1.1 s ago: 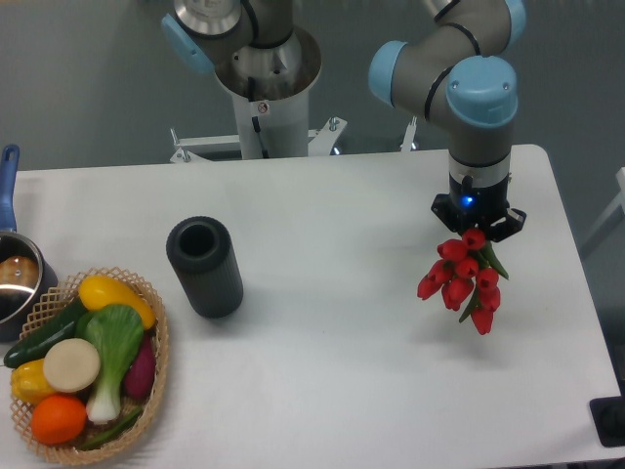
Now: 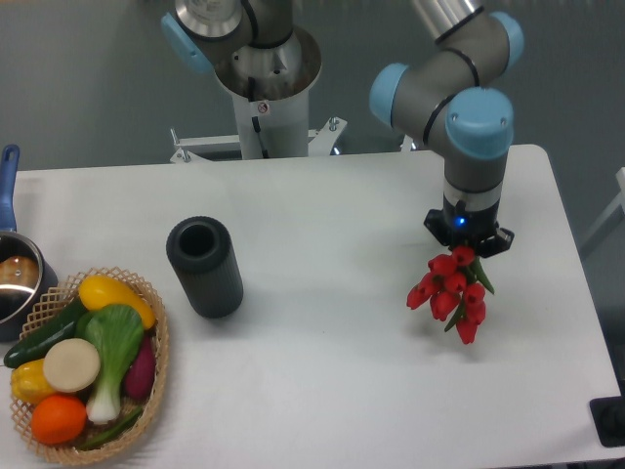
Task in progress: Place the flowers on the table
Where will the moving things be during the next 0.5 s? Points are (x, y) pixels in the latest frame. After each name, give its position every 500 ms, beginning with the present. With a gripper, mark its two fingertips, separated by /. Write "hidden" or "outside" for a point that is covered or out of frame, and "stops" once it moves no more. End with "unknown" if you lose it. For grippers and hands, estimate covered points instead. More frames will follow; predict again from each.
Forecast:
red tulip bouquet: (453, 289) (436, 307)
black robot gripper: (459, 255)/(472, 259) (445, 265)/(475, 275)

